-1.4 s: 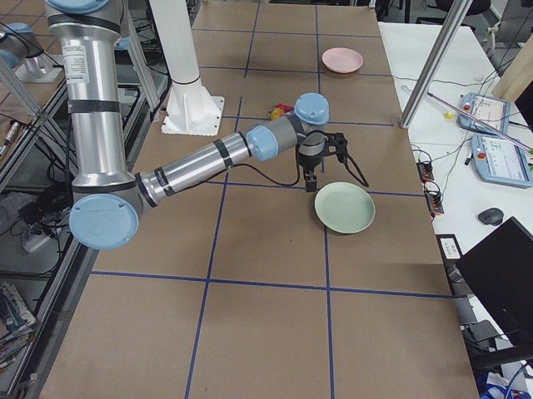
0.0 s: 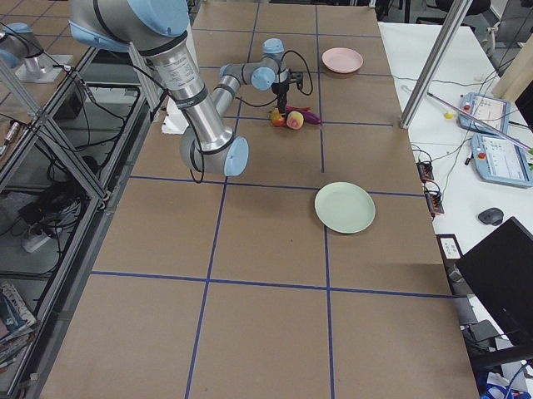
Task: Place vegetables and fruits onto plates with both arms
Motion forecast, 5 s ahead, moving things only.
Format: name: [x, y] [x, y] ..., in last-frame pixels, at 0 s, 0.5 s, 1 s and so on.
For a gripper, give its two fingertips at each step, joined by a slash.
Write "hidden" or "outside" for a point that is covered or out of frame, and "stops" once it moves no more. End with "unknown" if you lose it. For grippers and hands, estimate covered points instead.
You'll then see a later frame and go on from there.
red-yellow pomegranate: [277, 117] [277, 117] [278, 115] [293, 119] [315, 124] [333, 165] [345, 200] [340, 211] [338, 217] hidden hidden
robot's left gripper: outside/[288, 0] outside/[288, 0] outside/[288, 1] outside/[288, 1] outside/[288, 1] outside/[288, 1] outside/[288, 0] outside/[288, 0] outside/[291, 0] outside/[304, 2] [307, 23]/[303, 29]
robot's right gripper: [285, 104]/[284, 117] [280, 110]/[280, 122] [279, 110]/[279, 121] [289, 103]/[289, 113] [316, 117]/[319, 129] [341, 158]/[348, 171] [344, 194]/[352, 209] [341, 201]/[349, 218] [349, 197]/[358, 218] [346, 212]/[352, 235] [324, 226]/[329, 252]

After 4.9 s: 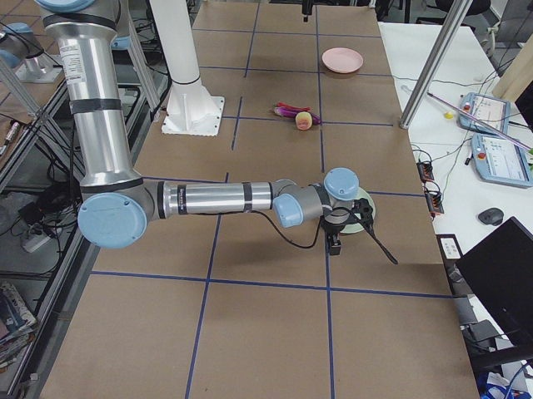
purple eggplant: [299, 115] [299, 115] [299, 115] [300, 114] [300, 113] [301, 112] [317, 89] [335, 62] [343, 54] stops
robot's left gripper: [308, 18]/[304, 24] [297, 55]/[295, 61] [287, 88]/[287, 98] [284, 103]/[283, 114] [285, 107]/[285, 116] [287, 109]/[287, 113] [299, 89]/[299, 93] [322, 57]/[323, 60] [332, 47]/[332, 50] [330, 47]/[330, 53] [333, 37]/[333, 46]
robot's right gripper: [326, 226]/[331, 251] [322, 228]/[326, 253] [322, 228]/[326, 253] [322, 228]/[326, 253] [322, 228]/[326, 253] [322, 227]/[326, 253] [322, 227]/[326, 252] [322, 227]/[326, 252] [322, 225]/[327, 250] [323, 221]/[327, 245] [325, 190]/[330, 213]

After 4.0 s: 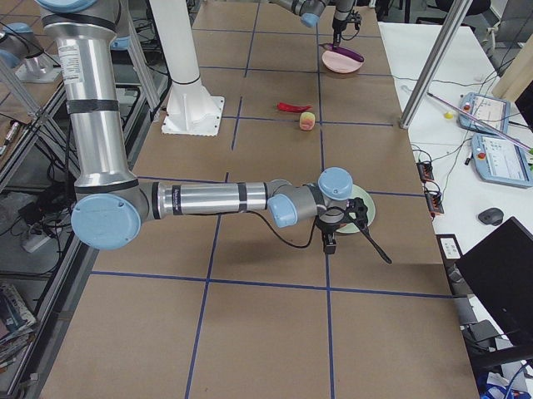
yellow-pink peach: [307, 121] hidden hidden hidden [307, 121] [307, 121] [307, 121] [317, 131] [331, 145] [346, 160] [344, 173]
robot's left gripper: [332, 47]/[332, 50] [330, 46]/[330, 54] [333, 35]/[333, 44] [326, 22]/[324, 30] [323, 20]/[322, 27] [323, 20]/[321, 28] [322, 21]/[321, 29] [322, 21]/[321, 29] [321, 23]/[321, 31] [320, 30]/[319, 38] [319, 33]/[318, 41]
robot's right gripper: [322, 225]/[327, 249] [323, 220]/[327, 245] [325, 185]/[330, 208] [320, 136]/[322, 154] [311, 107]/[310, 121] [309, 106]/[308, 118] [305, 112]/[305, 124] [307, 113]/[307, 122] [324, 114]/[325, 123] [343, 145]/[347, 156] [338, 175]/[344, 188]

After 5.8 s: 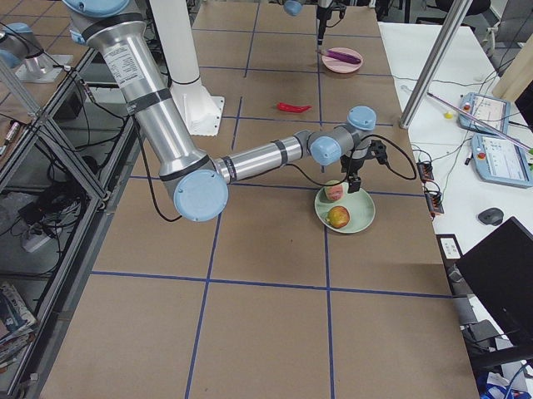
red chili pepper: [293, 108] [293, 108] [293, 108] [293, 108] [293, 108] [305, 95] [323, 76] [341, 57] [344, 58] [342, 65] [342, 65]
robot's left gripper: [319, 37]/[318, 46] [313, 57]/[312, 67] [300, 78]/[299, 88] [283, 95]/[282, 107] [279, 101]/[279, 111] [285, 102]/[285, 105] [309, 77]/[310, 80] [328, 54]/[329, 57] [330, 47]/[331, 56] [320, 28]/[318, 37] outside/[301, 0]
robot's right gripper: [344, 173]/[350, 192] [335, 190]/[343, 212] [300, 237]/[307, 263] [286, 249]/[291, 277] stops

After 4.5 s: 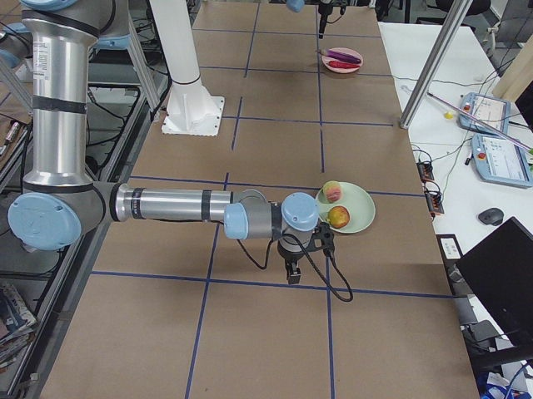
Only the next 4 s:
robot's left gripper: [321, 29]/[319, 39] outside/[302, 1] outside outside stops

